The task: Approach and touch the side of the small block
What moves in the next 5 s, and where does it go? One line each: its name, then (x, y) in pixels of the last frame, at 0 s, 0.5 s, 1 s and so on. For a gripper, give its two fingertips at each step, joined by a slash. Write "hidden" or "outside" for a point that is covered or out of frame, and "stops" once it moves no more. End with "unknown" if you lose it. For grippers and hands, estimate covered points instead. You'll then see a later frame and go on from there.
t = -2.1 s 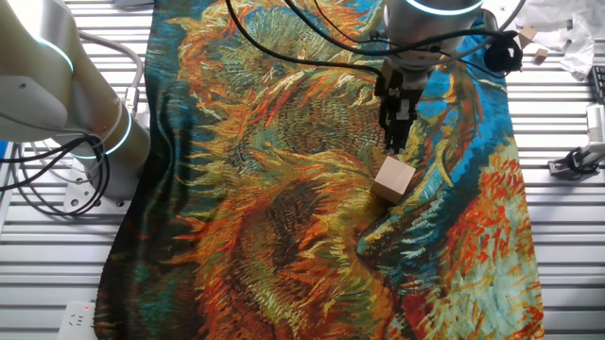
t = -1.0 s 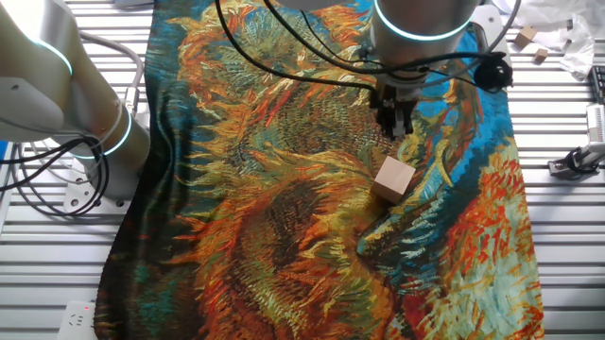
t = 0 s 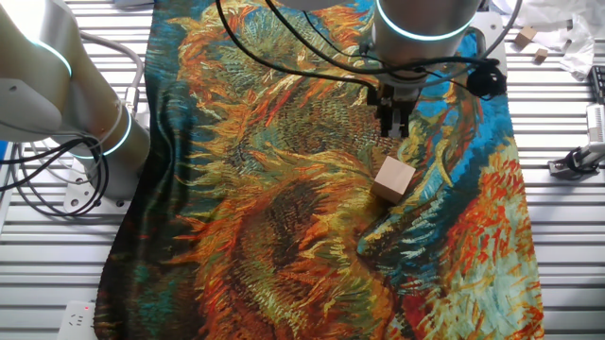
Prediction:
gripper: (386, 124)/(386, 124) (385, 124)/(385, 124) (385, 126)/(385, 126) (382, 131)/(382, 131) (380, 138)/(380, 138) (398, 139)/(398, 139) (405, 140)/(405, 140) (402, 138)/(402, 138) (396, 136)/(396, 136) stops

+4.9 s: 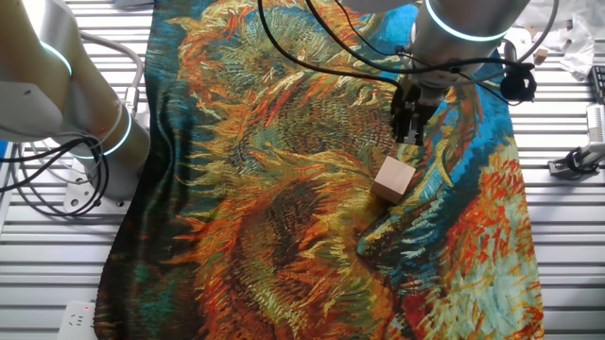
gripper: (395, 136)/(395, 136) (395, 136)/(395, 136) (395, 136)/(395, 136) (393, 135)/(393, 135) (395, 135)/(395, 135) (395, 135)/(395, 135) (393, 137)/(393, 137) (392, 149)/(392, 149) (387, 153)/(387, 153) (381, 156)/(381, 156) (381, 152)/(381, 152)

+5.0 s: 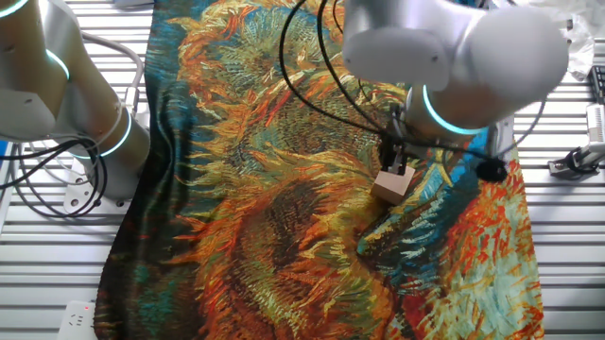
small wooden block: (393, 180) (393, 181) (393, 181) (393, 181) (393, 181) (393, 181) (393, 181) (396, 183) (402, 185) (407, 188) (411, 190)
gripper: (381, 152)/(381, 152) (380, 149)/(380, 149) (373, 149)/(373, 149) (373, 155)/(373, 155) (379, 175)/(379, 175) (383, 182)/(383, 182) (377, 167)/(377, 167) (375, 163)/(375, 163) (374, 169)/(374, 169) (390, 188)/(390, 188) (400, 195)/(400, 195)

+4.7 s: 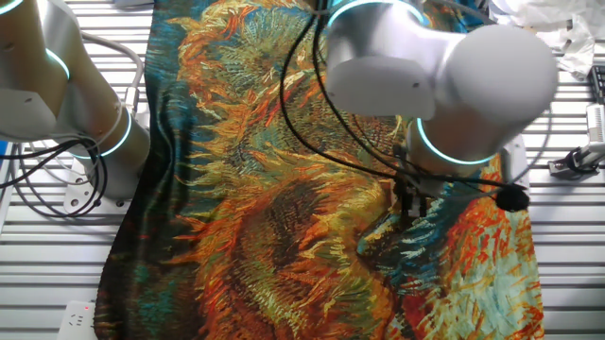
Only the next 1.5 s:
gripper: (399, 194)/(399, 194) (393, 192)/(393, 192) (379, 180)/(379, 180) (381, 180)/(381, 180)

